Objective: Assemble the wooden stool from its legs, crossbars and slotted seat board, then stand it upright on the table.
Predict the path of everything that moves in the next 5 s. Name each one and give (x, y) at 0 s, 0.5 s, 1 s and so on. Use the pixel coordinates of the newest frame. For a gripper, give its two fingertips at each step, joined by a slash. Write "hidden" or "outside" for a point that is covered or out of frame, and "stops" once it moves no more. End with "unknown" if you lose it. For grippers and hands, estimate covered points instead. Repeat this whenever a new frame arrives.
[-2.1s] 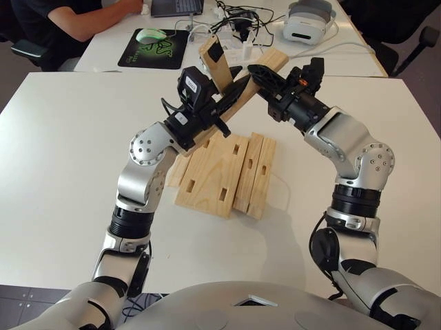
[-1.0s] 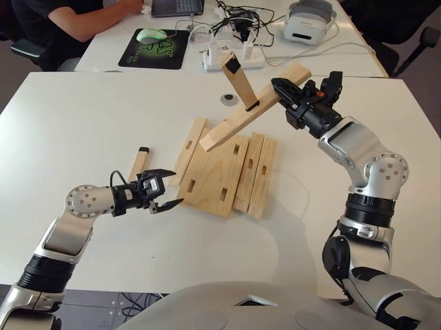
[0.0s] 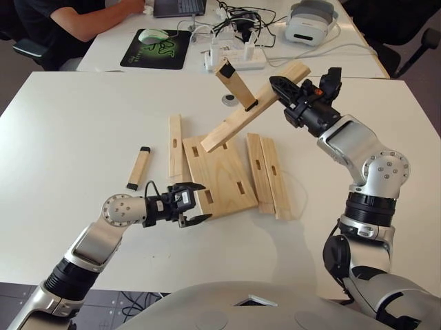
slotted wooden seat board: (220, 174) (222, 160) (224, 155) (226, 156) (228, 156) (229, 156) (227, 157) (226, 159) (227, 157) (231, 155) (238, 154)
wooden leg with crossbar attached: (255, 107) (277, 120) (281, 124) (279, 126) (280, 132) (280, 139) (279, 139) (275, 135) (278, 133) (283, 129) (293, 123)
wooden crossbar with black ends: (236, 85) (246, 123) (245, 131) (241, 138) (241, 145) (240, 156) (239, 157) (237, 152) (240, 149) (248, 146) (266, 147)
slotted wooden leg: (276, 177) (278, 177) (280, 177) (284, 176) (287, 175) (289, 175) (288, 175) (287, 175) (286, 174) (292, 170) (308, 158)
slotted wooden leg: (260, 173) (261, 172) (263, 172) (267, 172) (268, 172) (269, 172) (269, 172) (267, 172) (268, 172) (275, 168) (290, 159)
left gripper: (205, 188)/(212, 215) (202, 171)/(211, 196) (205, 165)/(215, 189) (210, 167)/(221, 190) (212, 167)/(223, 191) (213, 168)/(224, 192) (212, 167)/(224, 191) (211, 166)/(223, 190) (211, 165)/(222, 189) (208, 165)/(220, 188) (198, 167)/(212, 188)
right gripper: (269, 78)/(275, 89) (279, 95)/(289, 98) (280, 100)/(294, 102) (277, 105)/(294, 104) (277, 114)/(295, 114) (276, 125)/(295, 126) (274, 126)/(292, 126) (267, 123)/(284, 121) (267, 129)/(285, 127) (280, 109)/(294, 110) (315, 80)/(323, 84)

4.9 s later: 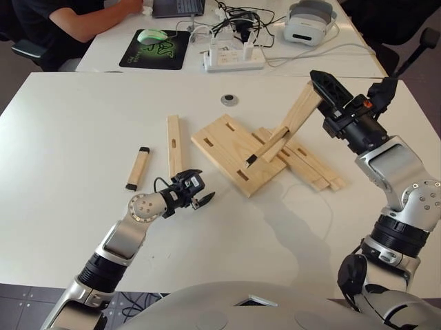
slotted wooden leg: (308, 158) (308, 158) (308, 158) (308, 157) (309, 156) (308, 155) (313, 123) (328, 48) (310, 15) (268, 34) (227, 54)
left gripper: (202, 171)/(215, 192) (182, 151)/(201, 170) (173, 142)/(194, 160) (174, 135)/(195, 154) (176, 128)/(198, 148) (176, 120)/(198, 141) (157, 93)/(182, 112) (144, 60)/(169, 72) (153, 44)/(167, 51) (166, 25)/(166, 30) (179, 7)/(166, 8)
right gripper: (311, 72)/(318, 77) (330, 113)/(345, 111) (328, 152)/(342, 140) (323, 163)/(337, 148) (318, 168)/(332, 153) (313, 172)/(326, 157) (317, 142)/(329, 132) (328, 60)/(342, 56) (312, 14)/(326, 13) (286, 50)/(297, 45) (259, 86)/(268, 77)

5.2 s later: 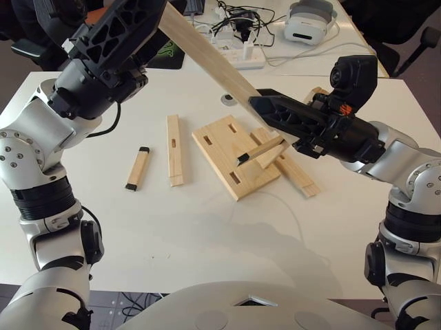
slotted wooden leg: (210, 62) (201, 63) (189, 66) (179, 85) (170, 119) (190, 135) (213, 146) (212, 149) (215, 153) (218, 155) (220, 155)
left gripper: (185, 0)/(165, 0) (186, 12)/(171, 7) (187, 26)/(180, 16) (168, 38)/(163, 35) (170, 92)/(176, 98) (189, 113)/(198, 121) (214, 127)/(225, 141) (216, 133)/(226, 149) (221, 138)/(230, 156) (226, 141)/(234, 160) (229, 142)/(237, 161)
right gripper: (249, 100)/(256, 90) (247, 111)/(253, 98) (244, 122)/(248, 107) (265, 167)/(267, 147) (253, 193)/(259, 177) (250, 190)/(257, 173) (249, 193)/(255, 175) (249, 195)/(255, 177) (247, 195)/(254, 178) (244, 197)/(252, 180) (242, 195)/(250, 178)

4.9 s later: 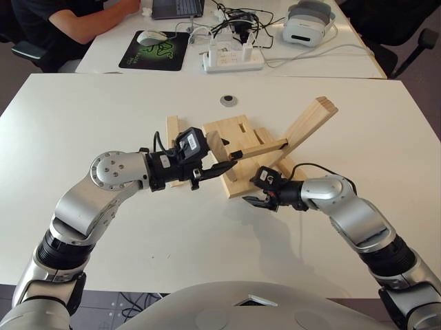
slotted wooden seat board: (239, 156) (239, 156) (238, 152) (237, 149) (237, 149) (237, 148) (234, 148) (217, 141) (219, 145) (226, 152) (229, 155)
wooden leg with crossbar attached: (298, 135) (298, 135) (294, 130) (291, 127) (291, 127) (291, 126) (286, 128) (262, 121) (263, 127) (272, 136) (275, 140)
wooden crossbar with black ends: (258, 150) (258, 149) (255, 146) (252, 143) (252, 143) (251, 142) (245, 142) (222, 133) (222, 138) (228, 146) (231, 150)
slotted wooden leg: (220, 155) (220, 155) (218, 150) (216, 146) (216, 146) (215, 145) (207, 143) (183, 131) (182, 134) (186, 141) (188, 144)
left gripper: (229, 142)/(238, 162) (228, 142)/(236, 161) (225, 137)/(236, 152) (223, 134)/(237, 145) (223, 134)/(236, 147) (221, 132)/(233, 147) (214, 129)/(223, 148) (190, 119)/(194, 137) (184, 113)/(188, 139) (185, 109)/(190, 144) (152, 119)/(168, 153)
right gripper: (242, 197)/(250, 180) (243, 184)/(250, 167) (234, 151)/(239, 143) (228, 129)/(231, 126) (232, 138)/(234, 136) (234, 121)/(236, 118) (245, 130)/(247, 126) (260, 179)/(261, 176) (262, 196)/(263, 193) (259, 202)/(260, 200) (272, 204)/(274, 201)

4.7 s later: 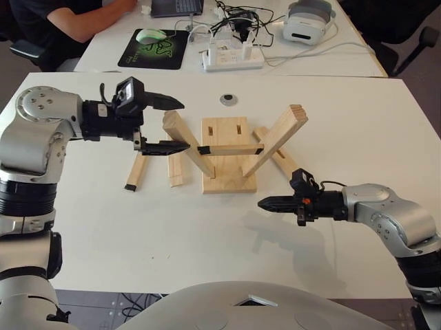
left gripper: (185, 107)/(190, 146) (130, 127)/(154, 157) (108, 124)/(134, 124) (96, 115)/(104, 115) (103, 118)/(110, 118) (111, 120)/(117, 120) (118, 122)/(123, 122) (156, 96)/(161, 98) (134, 36)/(139, 37) (171, 0)/(175, 0) (204, 28)/(205, 31)
right gripper: (258, 205)/(259, 202) (281, 203)/(283, 200) (307, 115)/(311, 114) (350, 108)/(355, 107) (346, 115)/(351, 114) (342, 121)/(347, 121) (338, 128)/(343, 127) (296, 133)/(300, 131) (302, 138)/(306, 136) (300, 142)/(303, 140) (294, 141)/(297, 140)

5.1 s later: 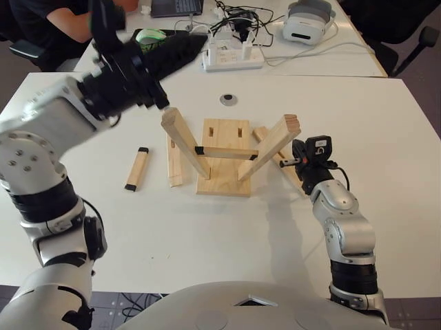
slotted wooden seat board: (225, 157) (224, 155) (224, 155) (224, 155) (224, 156) (223, 157) (201, 157) (198, 157) (198, 157) (200, 160) (244, 171)
wooden leg with crossbar attached: (269, 146) (271, 143) (271, 143) (271, 143) (273, 142) (274, 142) (220, 154) (218, 155) (218, 155) (218, 159) (208, 164)
wooden crossbar with black ends: (227, 153) (228, 153) (229, 153) (229, 154) (230, 154) (231, 155) (183, 154) (181, 154) (181, 154) (182, 157) (210, 135)
slotted wooden leg: (185, 142) (187, 148) (188, 148) (188, 149) (190, 151) (191, 153) (144, 139) (142, 138) (142, 138) (143, 138) (207, 110)
slotted wooden leg: (174, 150) (174, 150) (174, 150) (174, 150) (174, 150) (174, 150) (165, 149) (164, 149) (164, 149) (165, 148) (168, 148)
left gripper: (205, 35)/(207, 39) (203, 0)/(205, 0) (216, 0)/(218, 0) (225, 35)/(227, 37) (195, 40)/(198, 42) outside (90, 0)/(95, 0) (100, 0)/(105, 0) (114, 0)/(119, 0) (114, 0)/(119, 0) (96, 0)/(102, 0)
right gripper: (293, 141)/(296, 140) (290, 138)/(294, 137) (286, 139)/(290, 137) (284, 141)/(287, 139) (280, 144)/(283, 142) (258, 168)/(260, 165) (220, 171)/(221, 168) (252, 130)/(254, 127) (233, 137)/(234, 134) (234, 141)/(236, 138) (276, 187)/(276, 184)

